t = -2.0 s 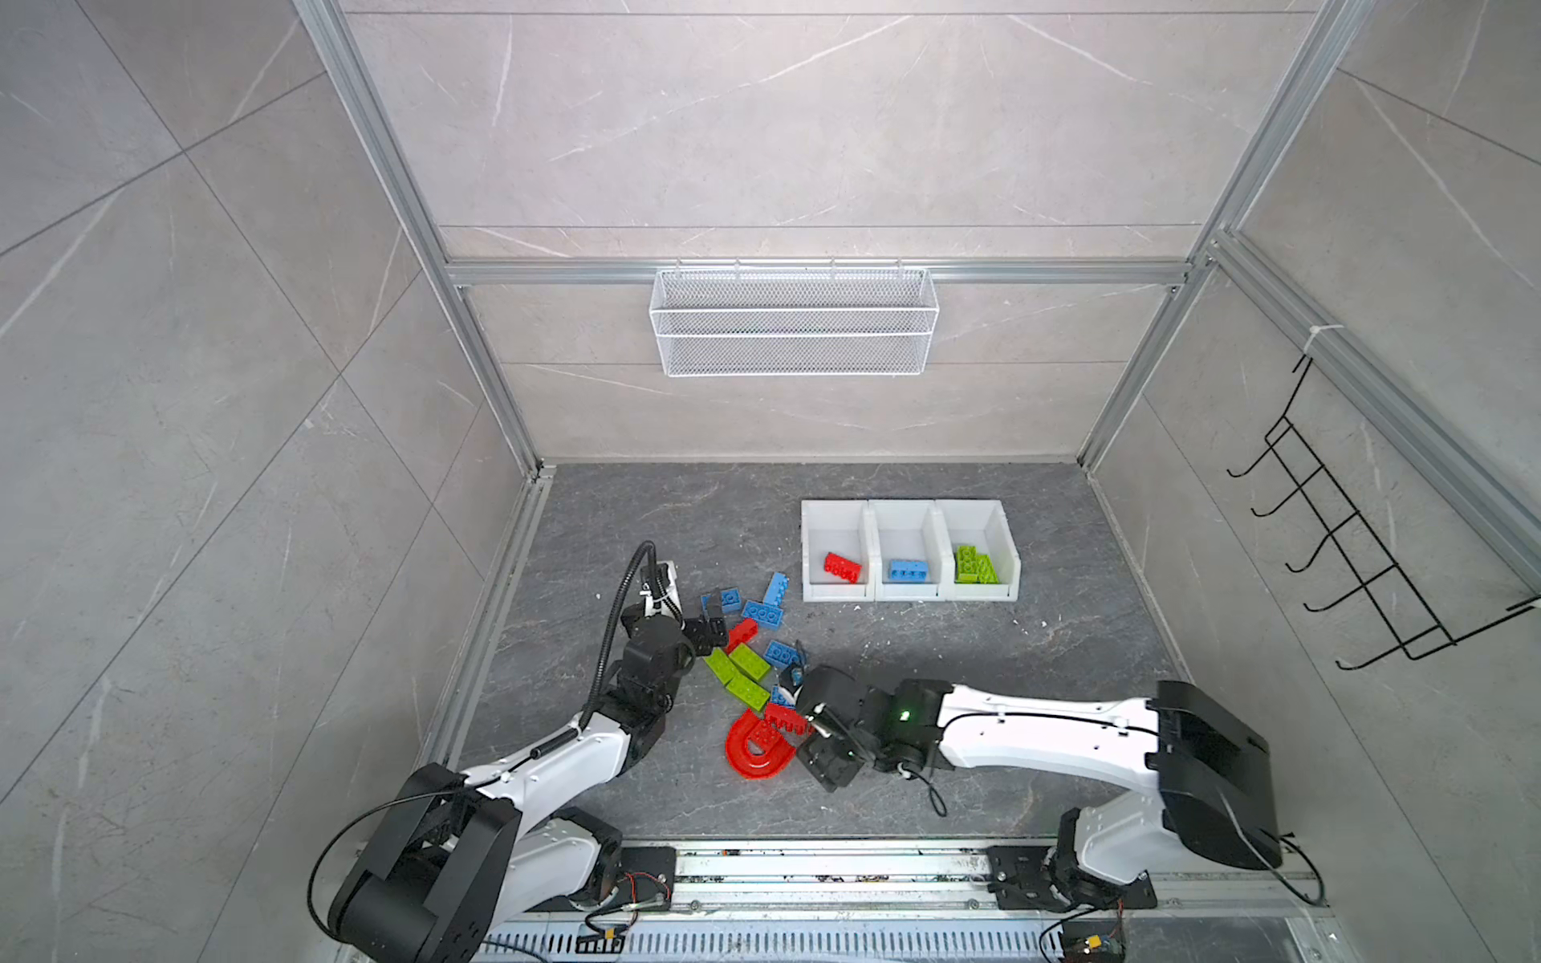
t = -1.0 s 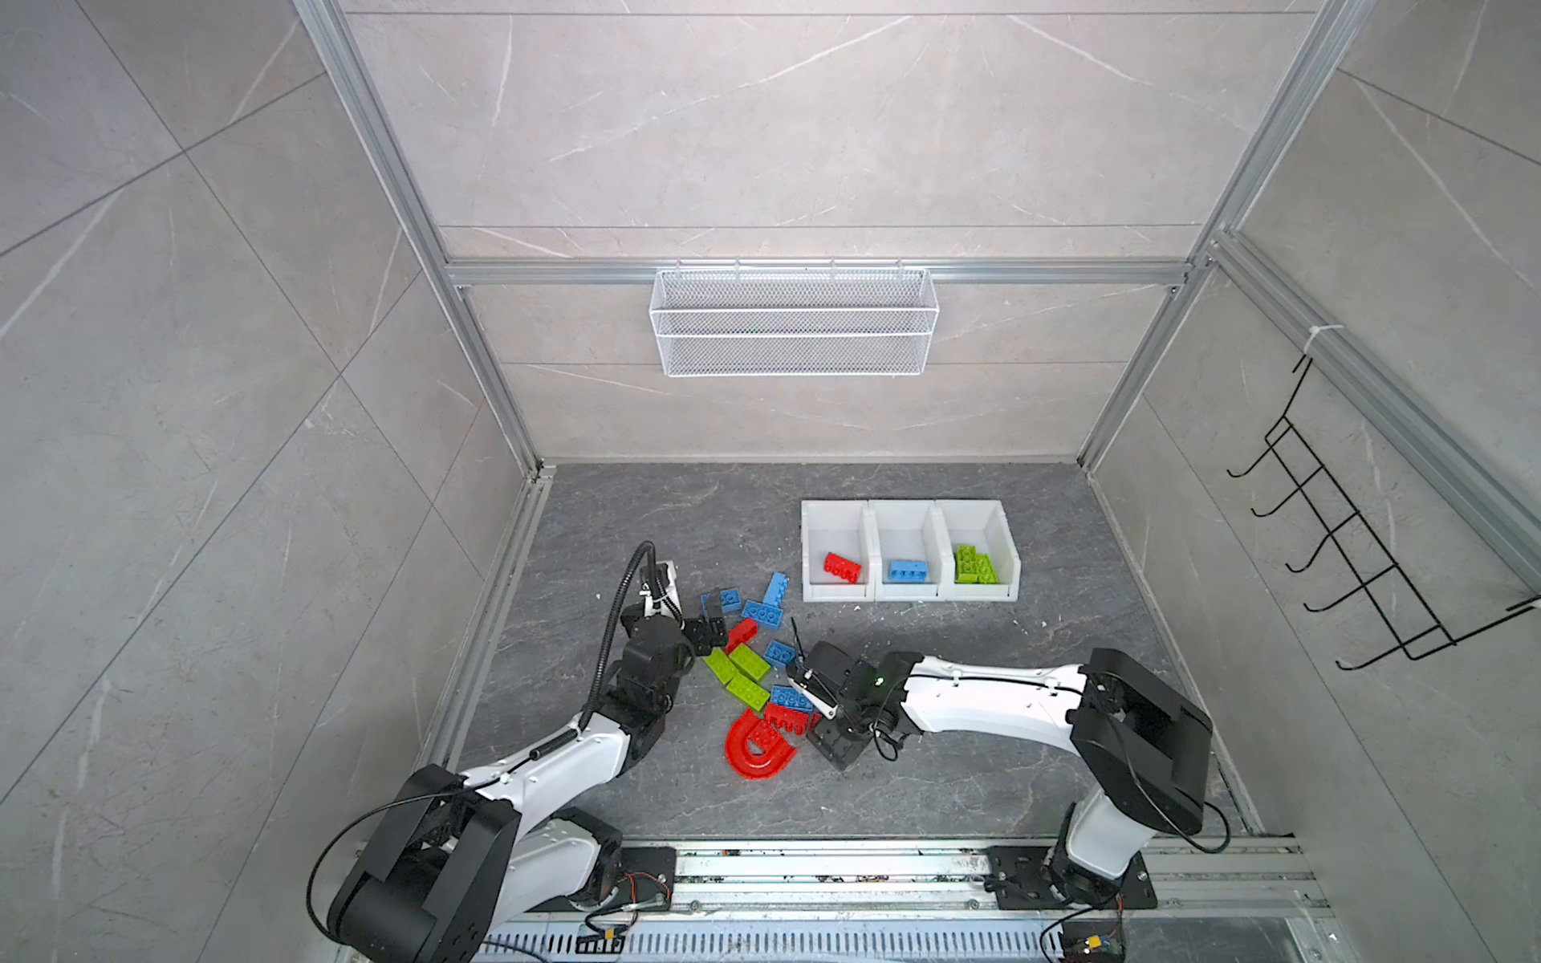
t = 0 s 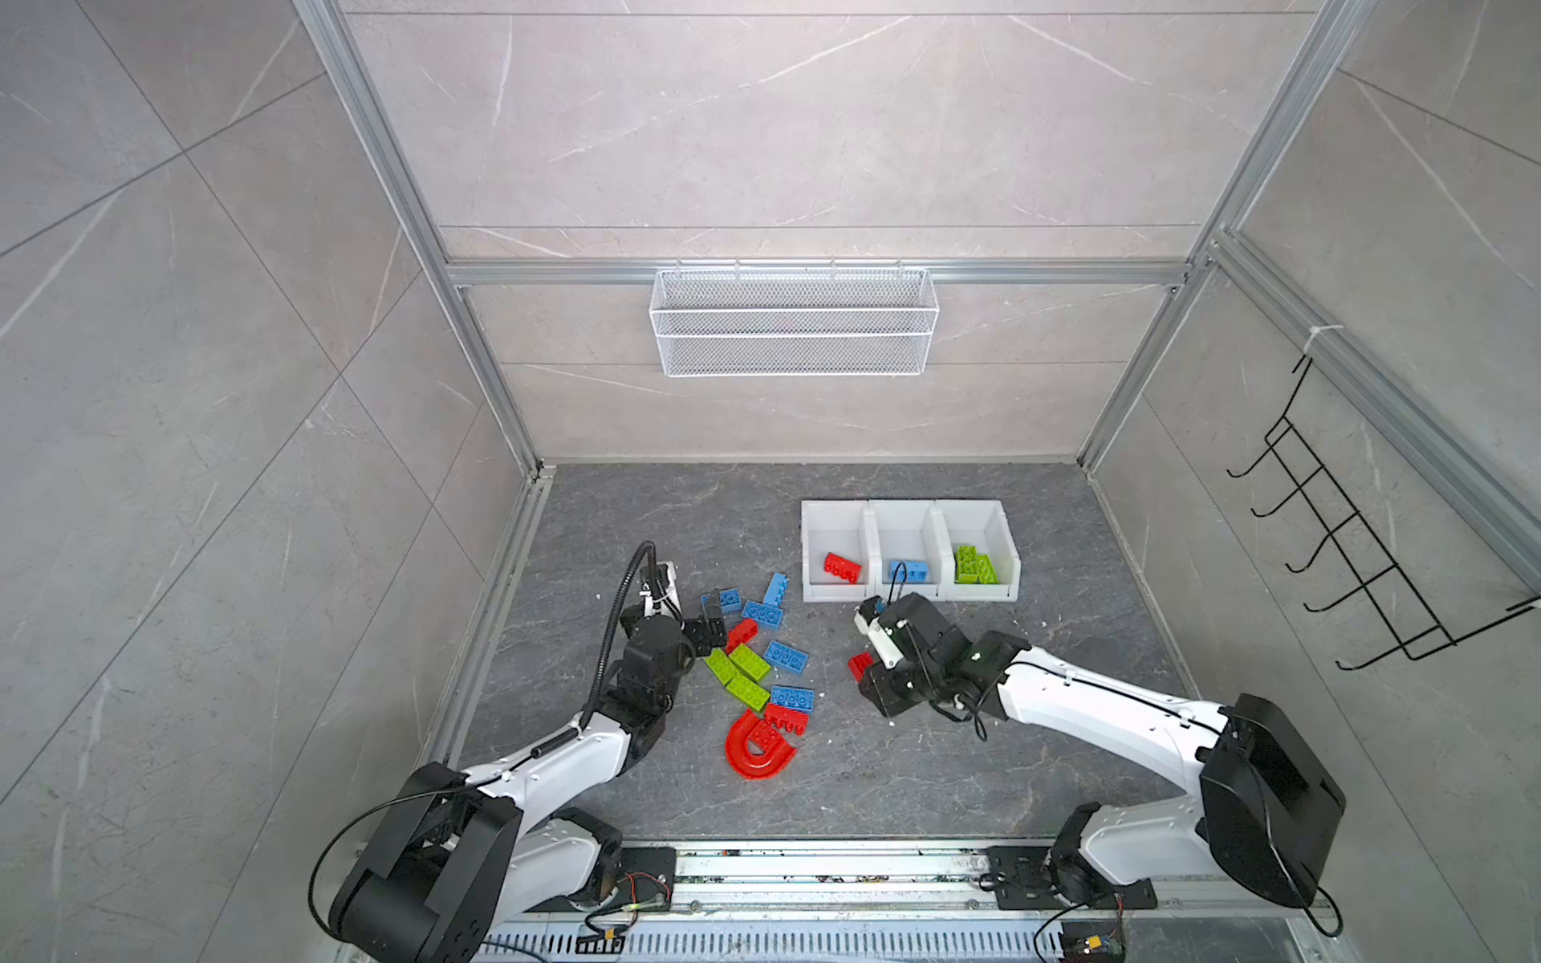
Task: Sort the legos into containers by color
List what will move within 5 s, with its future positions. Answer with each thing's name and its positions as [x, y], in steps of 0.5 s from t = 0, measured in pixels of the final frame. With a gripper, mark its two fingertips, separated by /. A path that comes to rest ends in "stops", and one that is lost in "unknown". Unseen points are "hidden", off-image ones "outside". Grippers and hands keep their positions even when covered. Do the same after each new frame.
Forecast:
red lego brick: [864, 664] [853, 554] [843, 550] [833, 571] hidden hidden hidden [831, 578] stops
robot's right gripper: [862, 689]/[879, 681] [847, 568]/[864, 566] [842, 551]/[860, 550] [833, 551]/[862, 547] [789, 637]/[815, 614] [775, 705]/[790, 681] [778, 731]/[792, 706] [782, 731]/[792, 711] stops

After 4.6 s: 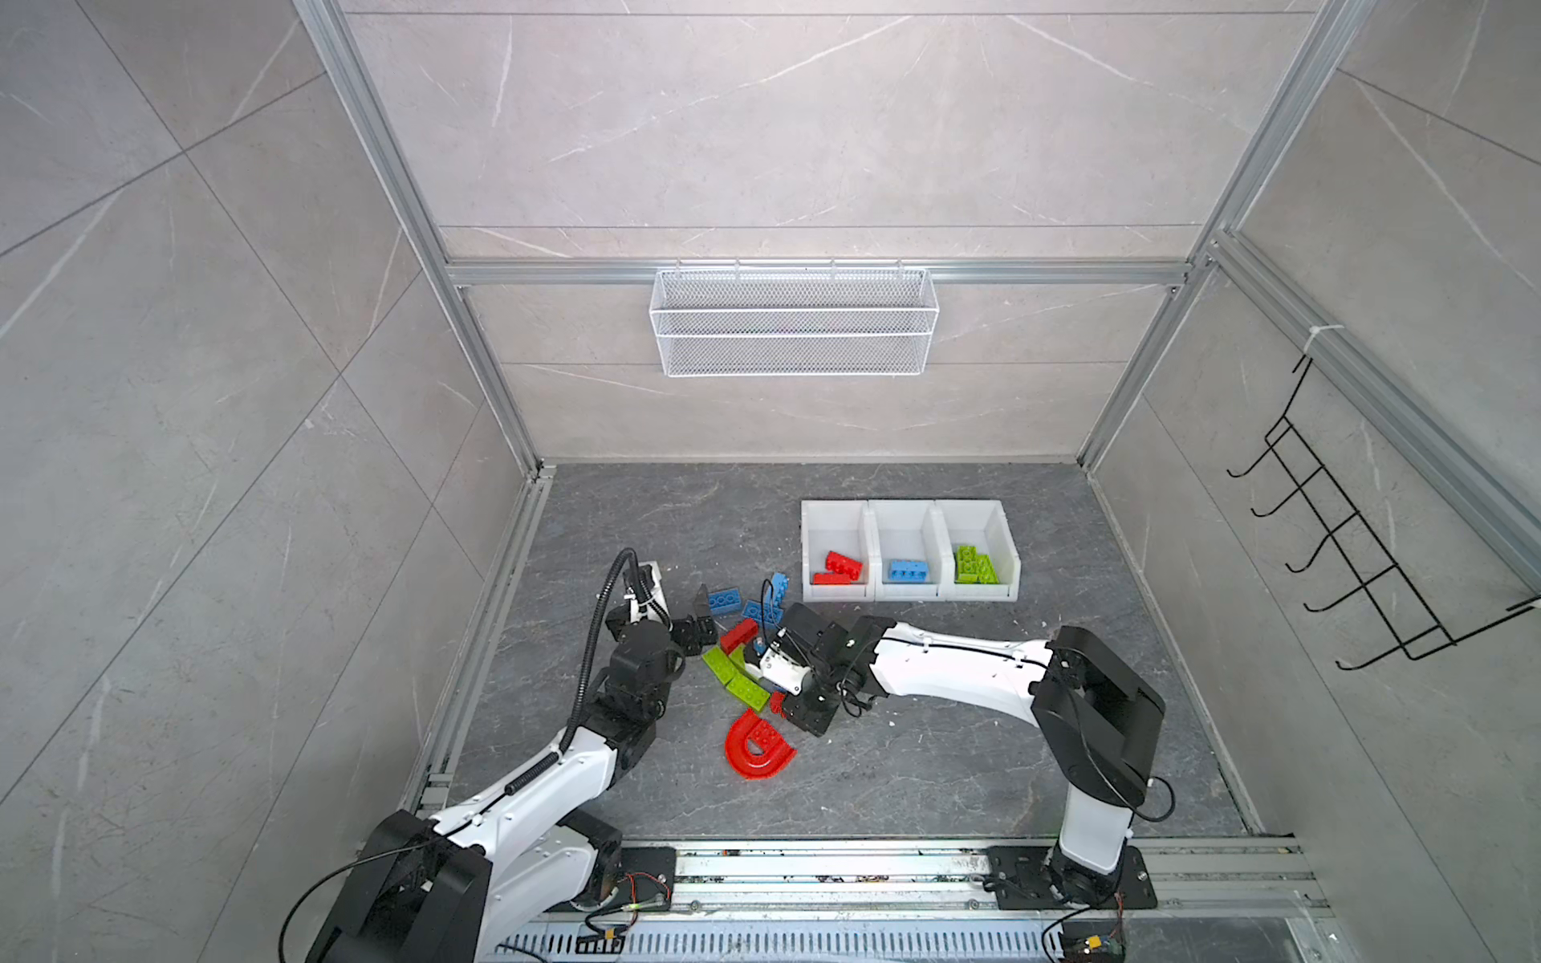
red lego brick: [787, 708] [789, 702] [800, 680] [838, 612] [845, 525] [840, 544] stops
robot's right gripper: [791, 721]/[800, 705] [792, 726]/[801, 711] [796, 706]/[804, 693] [834, 631]/[845, 625] [838, 543]/[849, 540] [832, 546]/[858, 541] [796, 643]/[821, 623] [764, 739]/[788, 709] [754, 756]/[776, 726] [755, 746]/[773, 723] [764, 742]/[778, 726]

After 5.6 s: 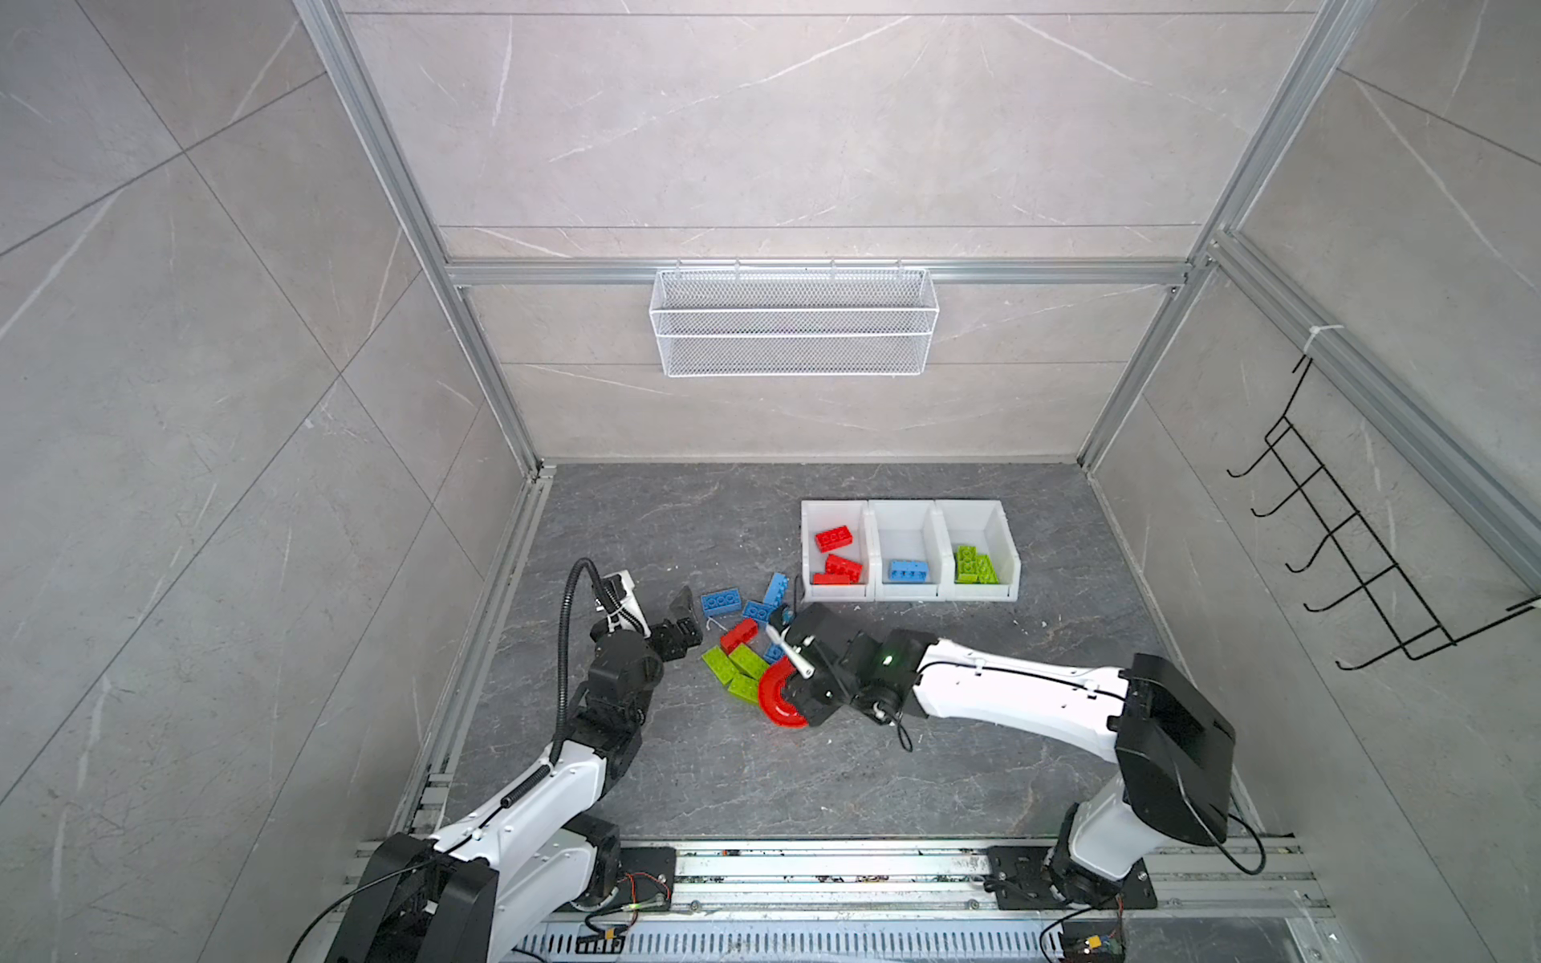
red arch lego piece: [787, 693] [828, 556] [838, 544] stops
blue lego brick: hidden [797, 684] [797, 684] [797, 684] [797, 684] [795, 683] [788, 677] [793, 668] [821, 647] [876, 583] [906, 543]
robot's left gripper: [631, 605]/[688, 591] [644, 611]/[700, 599] [646, 610]/[702, 599] [645, 607]/[701, 596] [644, 605]/[700, 594] [644, 606]/[700, 595] [645, 605]/[701, 595] [644, 605]/[700, 594] [645, 605]/[700, 594] [663, 605]/[717, 598] [668, 597]/[721, 592]
robot's right gripper: [790, 693]/[806, 680] [829, 558]/[846, 553] [838, 543]/[855, 540] [839, 536]/[868, 530] [806, 654]/[833, 632] [793, 695]/[821, 670] [789, 702]/[812, 678] [797, 693]/[811, 679] [801, 680]/[815, 667] [872, 594]/[889, 590] [897, 538]/[914, 538]

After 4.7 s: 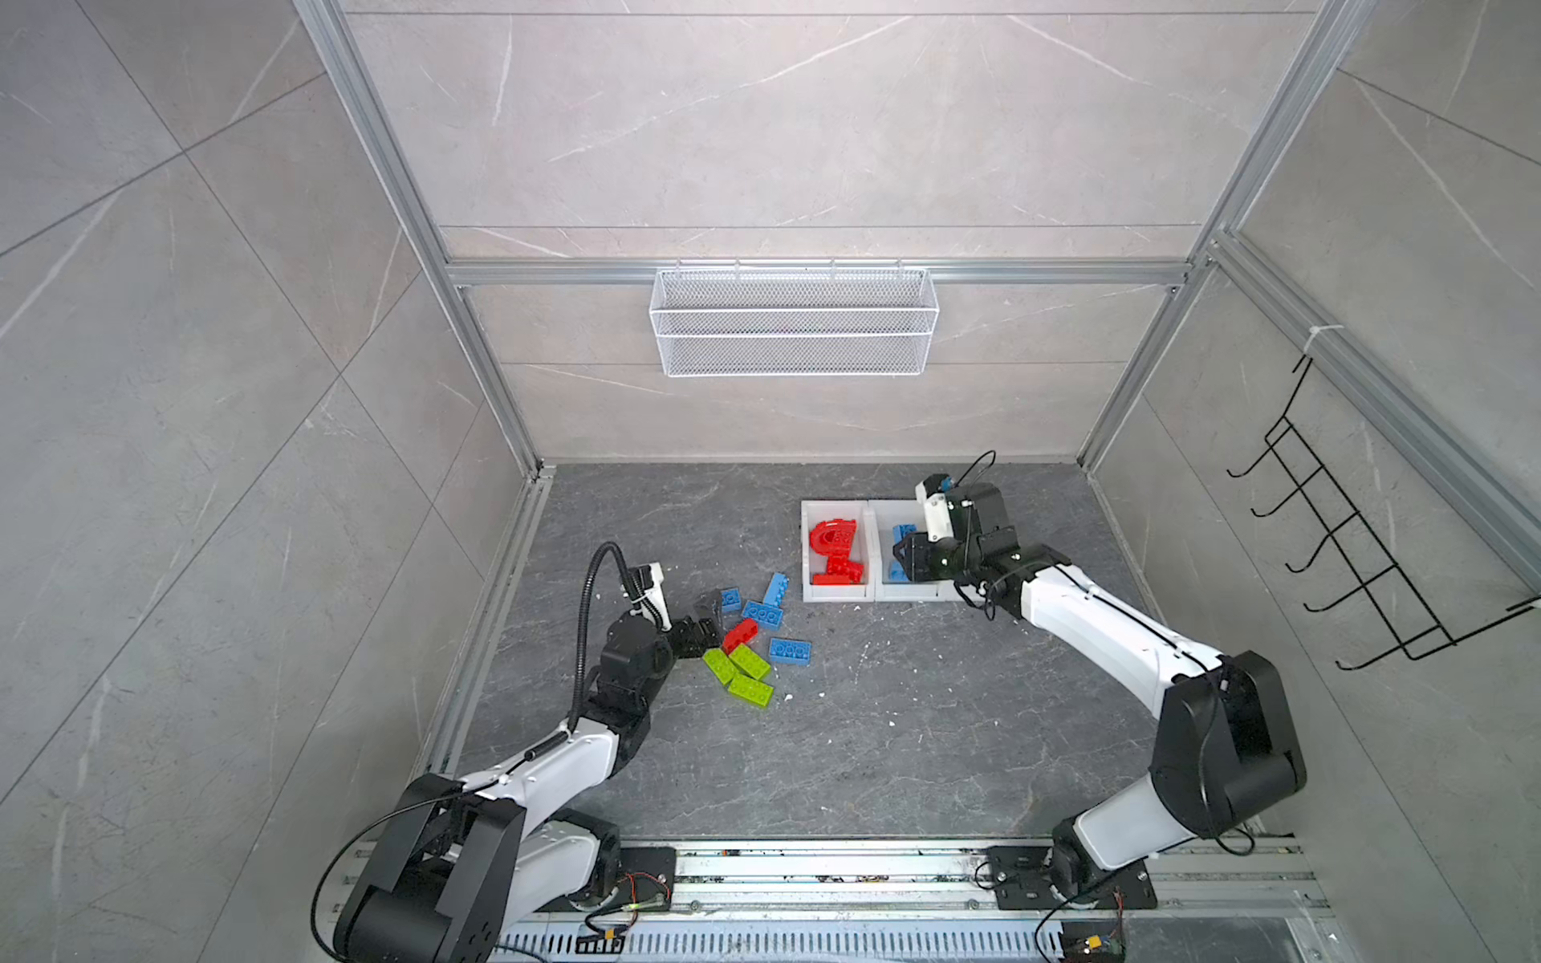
robot's right gripper: [895, 551]/[912, 550] [894, 545]/[911, 545] [897, 548]/[917, 548] [891, 563]/[924, 559] [797, 631]/[825, 606] [794, 659]/[822, 632] [792, 654]/[823, 630] [810, 649]/[845, 624] [790, 664]/[822, 635] [781, 672]/[808, 643] [791, 668]/[806, 652]

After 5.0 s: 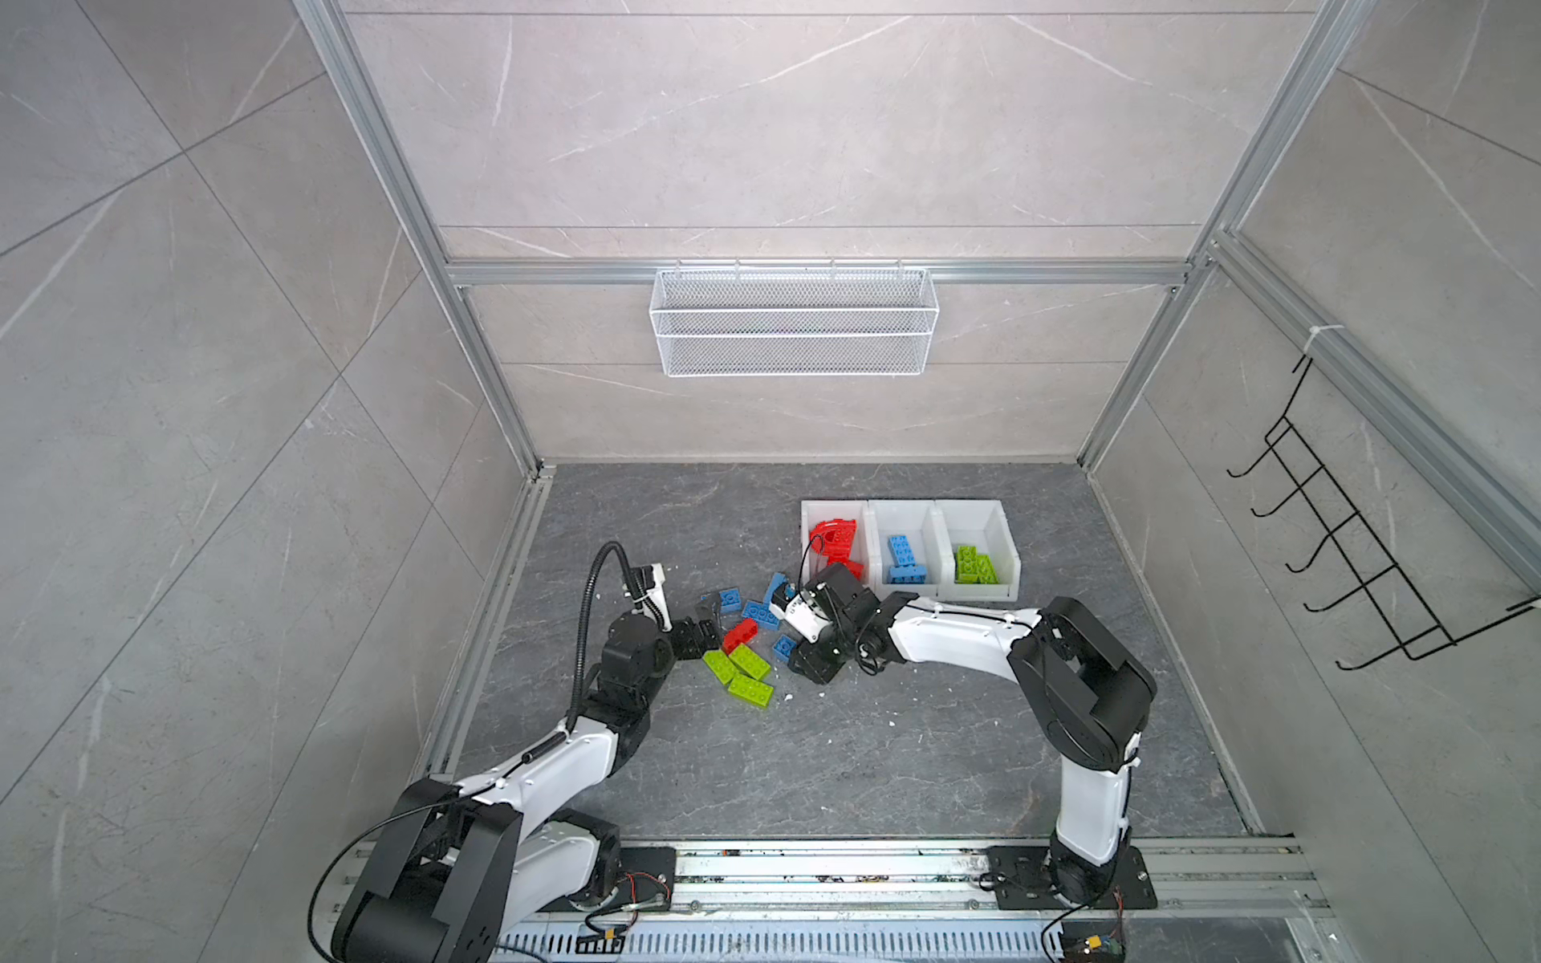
blue lego brick: [792, 648] [804, 633] [845, 597] [898, 553] [898, 546] stops
robot's left gripper: [664, 602]/[718, 597] [662, 601]/[717, 596] [664, 604]/[718, 599] [668, 599]/[723, 595] [668, 600]/[722, 595] [695, 564]/[748, 565] [743, 565]/[786, 583] [766, 581]/[799, 601] [766, 590]/[788, 604] [768, 594]/[780, 601] [770, 557]/[782, 564]
robot's right gripper: [791, 668]/[806, 652] [795, 664]/[806, 651] [856, 603]/[871, 597] [891, 572]/[908, 571] [888, 557]/[919, 557] [911, 566]/[945, 566] [921, 568]/[954, 567] stops

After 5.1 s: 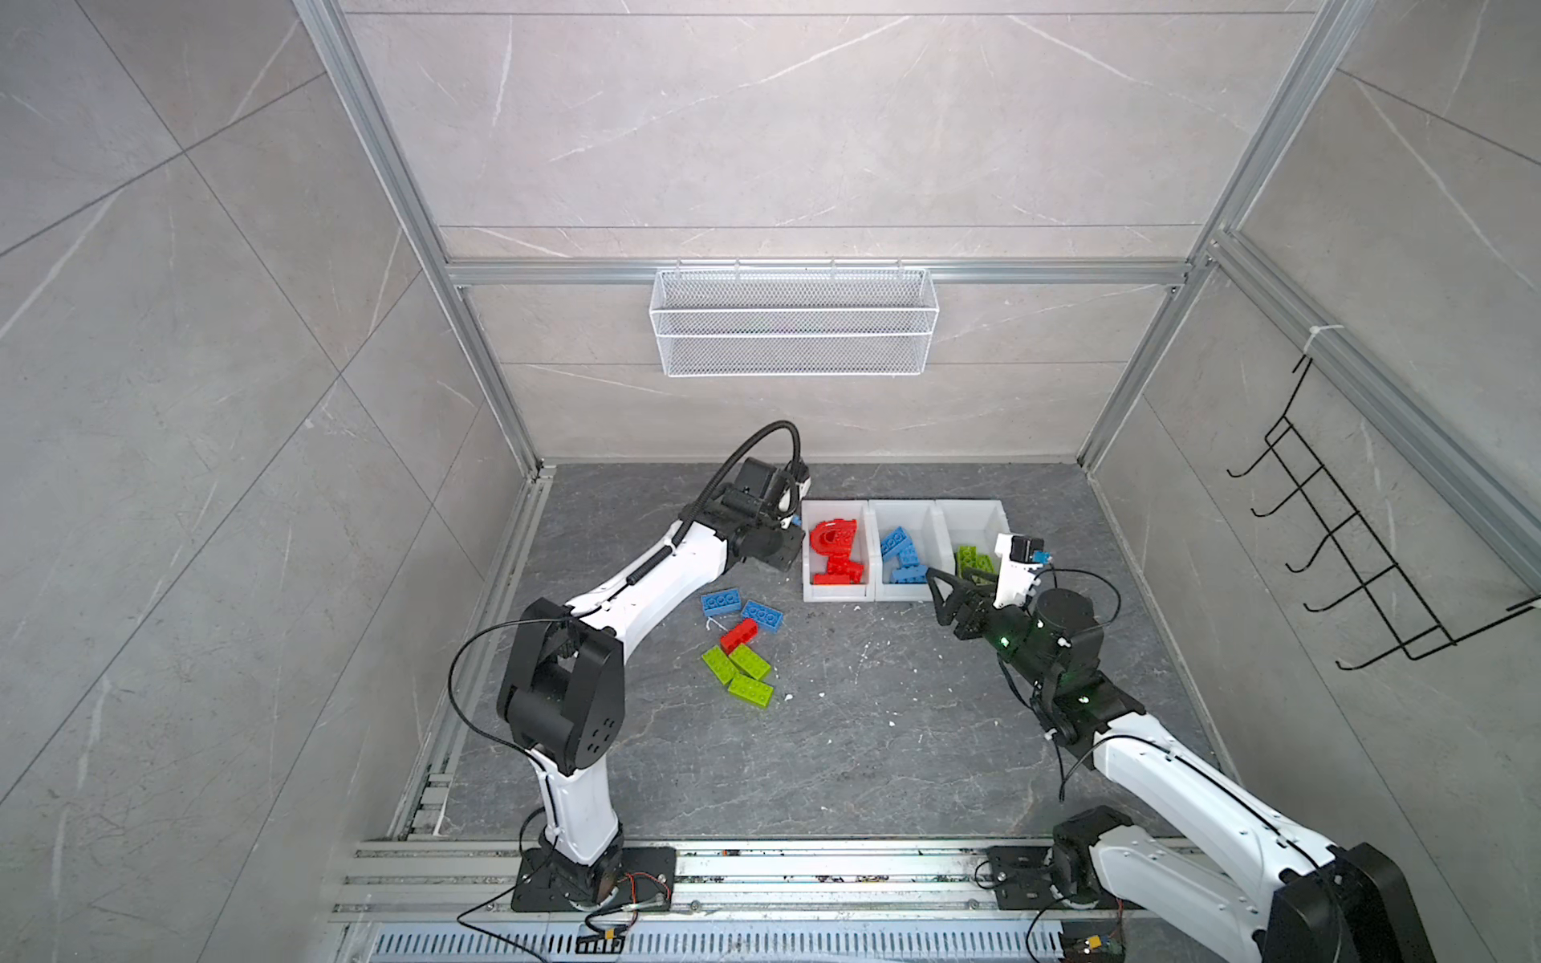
blue lego brick: [761, 614] [761, 614] [761, 614] [761, 614] [761, 614] [761, 614] [761, 614] [761, 614] hidden hidden [852, 542]
robot's left gripper: [784, 539]/[796, 546] [887, 521]/[898, 529] [898, 541]/[909, 548] [884, 533]/[915, 553] [761, 534]/[811, 552] [643, 610]/[700, 605] [624, 607]/[683, 595] stops
robot's right gripper: [928, 571]/[962, 570] [935, 569]/[969, 567] [936, 569]/[970, 567] [935, 569]/[970, 567] [882, 585]/[914, 576] [794, 636]/[822, 610] [784, 655]/[810, 627] [757, 636]/[782, 610] [749, 626]/[767, 607] [762, 624]/[774, 612] [877, 525]/[894, 521]

